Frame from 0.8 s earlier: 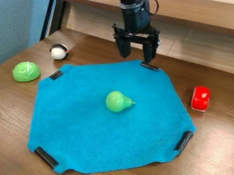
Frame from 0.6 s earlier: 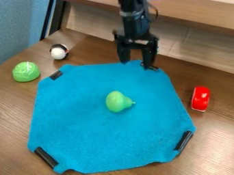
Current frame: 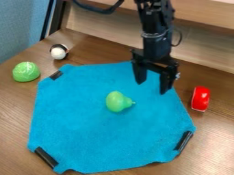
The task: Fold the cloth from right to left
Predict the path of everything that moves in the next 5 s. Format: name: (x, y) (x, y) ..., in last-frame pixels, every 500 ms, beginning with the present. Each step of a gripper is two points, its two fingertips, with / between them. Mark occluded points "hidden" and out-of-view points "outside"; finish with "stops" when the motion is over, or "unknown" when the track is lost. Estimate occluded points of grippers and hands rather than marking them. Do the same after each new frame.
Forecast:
blue cloth with black taped corners: (108, 117) (108, 117) (108, 117) (108, 117) (109, 117) (109, 118) (106, 116) (98, 111) (92, 106) (90, 102) (88, 100)
green toy pear: (118, 102) (118, 102) (118, 102) (118, 102) (123, 102) (124, 104) (125, 104) hidden hidden hidden hidden
black robot gripper: (140, 84)/(163, 94) (151, 103)/(176, 117) (162, 119)/(190, 136) (166, 131)/(195, 148) (174, 131)/(187, 140) (175, 133)/(183, 139) (166, 123)/(172, 127) (143, 95)/(149, 98) (122, 77)/(127, 79) (102, 74)/(107, 76) (90, 74)/(95, 75)

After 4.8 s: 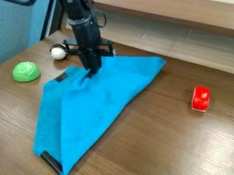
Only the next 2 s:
blue cloth with black taped corners: (89, 100) (87, 99) (85, 98) stops
black robot gripper: (90, 72)/(95, 73) (90, 77)/(95, 78) (89, 81)/(94, 83) (87, 76)/(99, 79) (84, 65)/(106, 70)

